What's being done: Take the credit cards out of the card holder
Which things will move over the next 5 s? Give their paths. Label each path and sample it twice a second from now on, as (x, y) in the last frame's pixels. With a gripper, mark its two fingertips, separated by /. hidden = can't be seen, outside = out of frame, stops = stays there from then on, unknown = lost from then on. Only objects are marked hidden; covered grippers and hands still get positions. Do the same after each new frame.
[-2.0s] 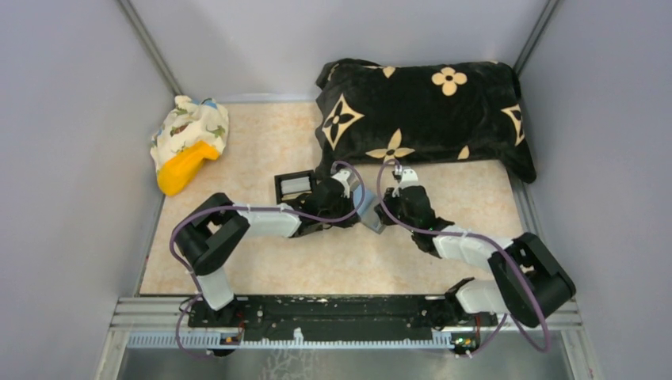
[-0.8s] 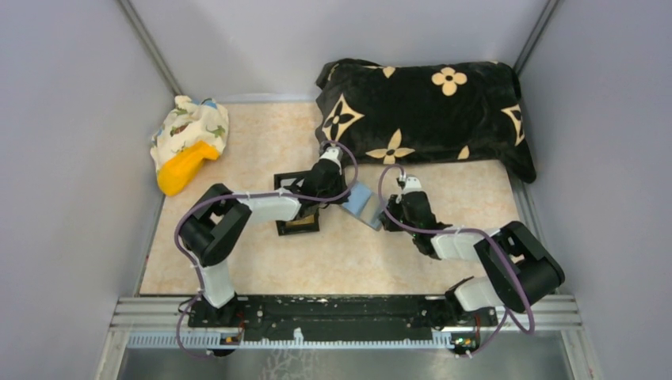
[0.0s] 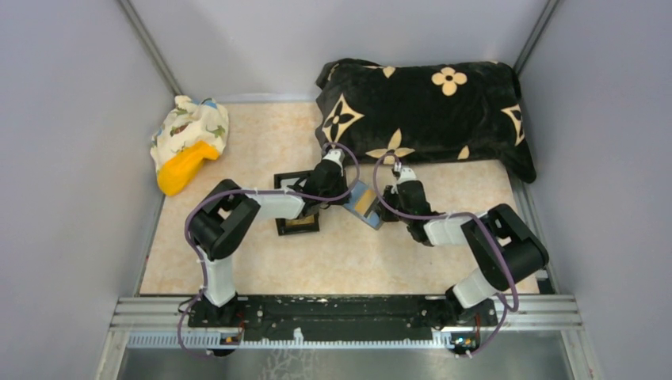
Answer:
robot's left gripper: (351, 195)/(351, 195) (351, 197)/(351, 197) (352, 184)/(352, 184) (360, 203)/(360, 203) (363, 205)/(363, 205) (360, 209)/(366, 209) (364, 209)/(369, 208) (368, 209)/(368, 209) (360, 202)/(360, 202) (357, 201)/(357, 201) (349, 190)/(349, 190)

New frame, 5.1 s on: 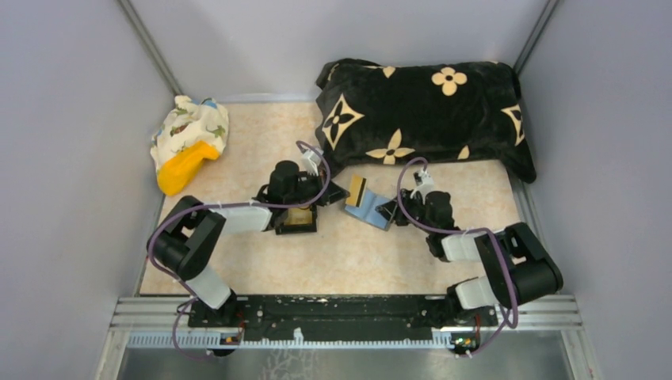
gold credit card with black stripe: (356, 191) (363, 190) (364, 192) (363, 192) (362, 188) (364, 176) (330, 169) (304, 182) (299, 195) (298, 199) (297, 203)
robot's left gripper: (349, 193)/(349, 193) (355, 193)/(355, 193) (356, 195)/(356, 195) (355, 198)/(355, 198) (361, 210)/(361, 210) (355, 210)/(356, 210) (295, 181)/(312, 183) (261, 198)/(281, 189) (258, 201)/(278, 191) stops
robot's right gripper: (377, 207)/(381, 207) (369, 196)/(375, 193) (369, 194)/(369, 194) (369, 193)/(369, 193) (368, 184)/(368, 184) (370, 179)/(370, 179) (337, 161)/(337, 161) (299, 185)/(299, 185) (294, 192)/(294, 192) (289, 195)/(289, 195) (288, 201)/(288, 201)

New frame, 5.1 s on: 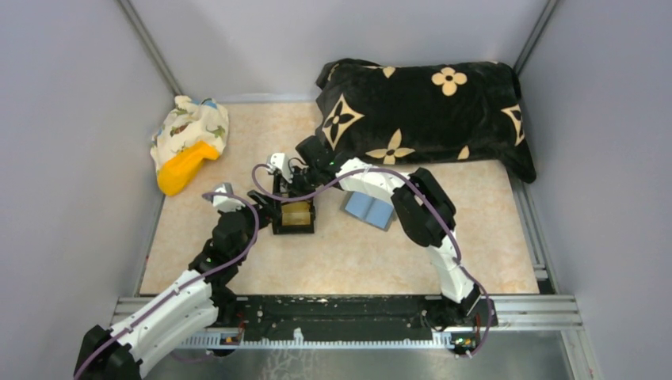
robot's left gripper: (258, 204)/(278, 194) (259, 203)/(279, 194) (261, 203)/(280, 193) (264, 203)/(283, 194) (265, 203)/(286, 195) (268, 194)/(290, 186) (273, 194)/(295, 186) (278, 188)/(300, 182) (308, 180)/(330, 178) (345, 204)/(364, 204) (354, 209)/(370, 208)
robot's right gripper: (288, 202)/(288, 202) (289, 200)/(289, 200) (290, 198)/(291, 196) (294, 189)/(295, 185) (300, 176)/(302, 172) (369, 169)/(374, 168) (377, 195)/(390, 192) (380, 200)/(380, 200) (374, 211)/(385, 209) (385, 217)/(385, 217) (385, 209)/(385, 209)

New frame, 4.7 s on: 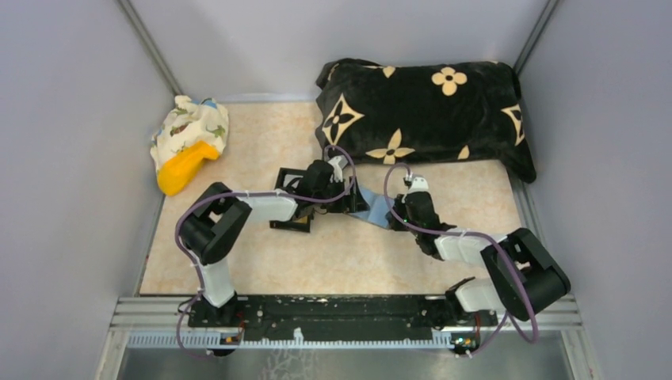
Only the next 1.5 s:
robot's right gripper: (388, 215)/(388, 215) (379, 204)/(379, 204) (386, 199)/(386, 199) (392, 203)/(392, 203)

